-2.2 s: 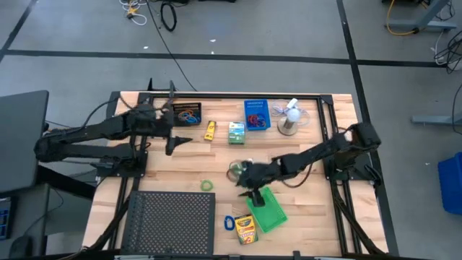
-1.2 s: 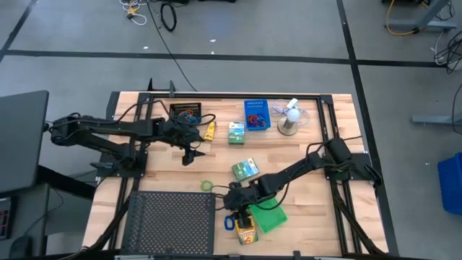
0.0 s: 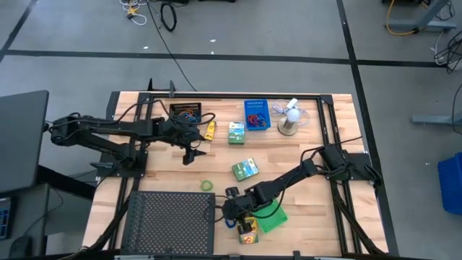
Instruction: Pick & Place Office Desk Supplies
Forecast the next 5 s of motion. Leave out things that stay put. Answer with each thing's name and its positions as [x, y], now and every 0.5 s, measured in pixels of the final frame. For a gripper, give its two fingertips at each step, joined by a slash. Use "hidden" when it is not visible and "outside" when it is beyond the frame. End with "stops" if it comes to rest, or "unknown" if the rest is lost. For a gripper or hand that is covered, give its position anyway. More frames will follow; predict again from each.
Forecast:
blue coiled cable: [230, 222] [232, 225] [224, 219] [215, 214] [210, 206] [222, 187] [234, 168] [246, 148] [254, 126] [259, 119] [260, 119]
robot's left gripper: [206, 141]/[206, 154] [207, 140]/[207, 153] [208, 140]/[208, 153] [213, 138]/[212, 152] [217, 132]/[215, 148] [191, 124]/[190, 140] [178, 130]/[177, 145] [178, 130]/[178, 145] stops
robot's right gripper: [229, 216]/[229, 216] [230, 220]/[230, 219] [226, 219]/[225, 218] [218, 220]/[218, 219] [207, 200]/[206, 199] [210, 189]/[209, 188] [226, 161]/[226, 161] [247, 142]/[247, 141] [253, 111]/[253, 110] [260, 110]/[260, 110] [261, 114]/[262, 113]

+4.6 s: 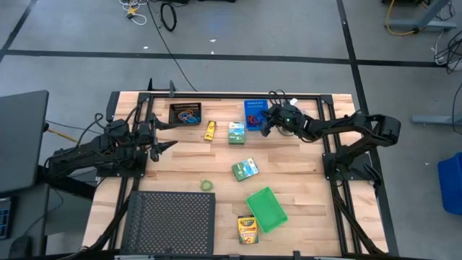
green coiled cable: [206, 186] [206, 186] [206, 186] [206, 186] [206, 186] [206, 186] hidden hidden hidden [199, 178] [199, 178]
robot's left gripper: [177, 127]/[178, 141] [177, 127]/[178, 141] [177, 127]/[178, 141] [187, 136]/[188, 148] [198, 156]/[198, 169] [208, 173]/[207, 186] [207, 169]/[206, 182] [206, 174]/[205, 187] [205, 168]/[203, 181] [204, 165]/[202, 178] [202, 164]/[200, 177]
robot's right gripper: [261, 112]/[261, 112] [261, 113]/[262, 112] [256, 116]/[260, 111] [242, 149]/[243, 141] [246, 158]/[246, 150] stops

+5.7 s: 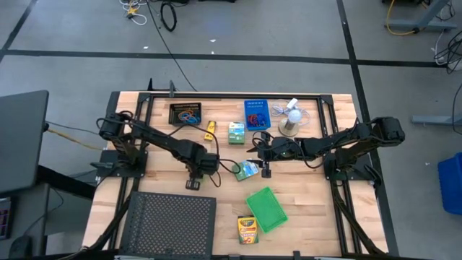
green coiled cable: [199, 178] [207, 166] [214, 153] [222, 141] [225, 137] [228, 134] [230, 134] [230, 135] [230, 138] [232, 136] [237, 128]
robot's left gripper: [201, 170]/[201, 171] [209, 157]/[209, 158] [227, 154]/[227, 155] [223, 137]/[223, 138] [223, 128]/[223, 128] [230, 128]/[230, 129] [232, 128]/[232, 129] [232, 129]/[232, 130] [232, 130]/[233, 139] [223, 133]/[221, 151] [216, 133]/[213, 151]
robot's right gripper: [247, 161]/[247, 152] [246, 160]/[246, 152] [245, 159]/[245, 151] [239, 157]/[239, 148] [231, 151]/[232, 140] [228, 145]/[231, 133] [229, 141]/[231, 135] [230, 139]/[230, 139] [230, 140]/[230, 140] [231, 139]/[231, 138] [235, 131]/[235, 131]

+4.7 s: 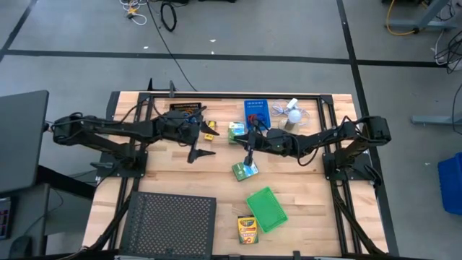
green coiled cable: [233, 135] [239, 123] [250, 118] [255, 119] [255, 120] hidden hidden hidden [253, 123] stops
robot's right gripper: [232, 137]/[232, 137] [239, 126]/[240, 125] [252, 121]/[252, 121] [257, 124]/[257, 124] [255, 125]/[256, 124] [249, 127]/[253, 119] [243, 145]/[245, 134] [252, 174]/[251, 163] [262, 176]/[260, 165] [257, 169]/[256, 159] [251, 162]/[252, 156]

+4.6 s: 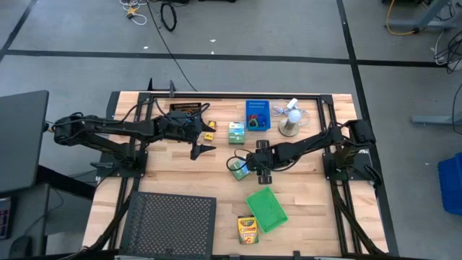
robot's right gripper: [256, 168]/[256, 158] [252, 163]/[252, 157] [256, 168]/[256, 163] [253, 168]/[253, 160] [250, 169]/[250, 162] [248, 157]/[249, 150] [247, 169]/[247, 166] [240, 177]/[240, 177] [237, 178]/[237, 177] [234, 178]/[234, 178] [234, 183]/[234, 183]

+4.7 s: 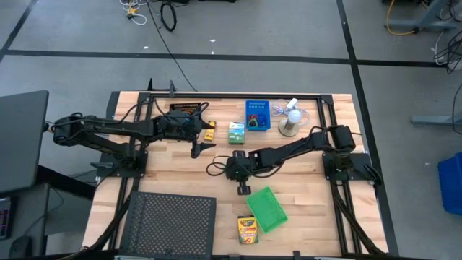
green and blue box: hidden hidden [233, 180] [235, 191] [233, 186] [236, 154] stops
robot's left gripper: [215, 129]/[216, 145] [215, 129]/[216, 145] [215, 129]/[216, 145] [215, 128]/[216, 144] [214, 128]/[216, 145] [213, 131]/[215, 146] [211, 138]/[213, 151] [220, 142]/[221, 149] [221, 147]/[221, 147] [227, 149]/[227, 149] [225, 131]/[225, 134]
robot's right gripper: [233, 179]/[233, 179] [235, 185]/[235, 185] [237, 190]/[237, 190] [242, 201]/[242, 201] [238, 192]/[238, 192] [235, 164]/[235, 164] [242, 160]/[243, 155] [257, 155]/[257, 155] [254, 154]/[254, 154] [249, 150]/[249, 150] [248, 147]/[249, 140]

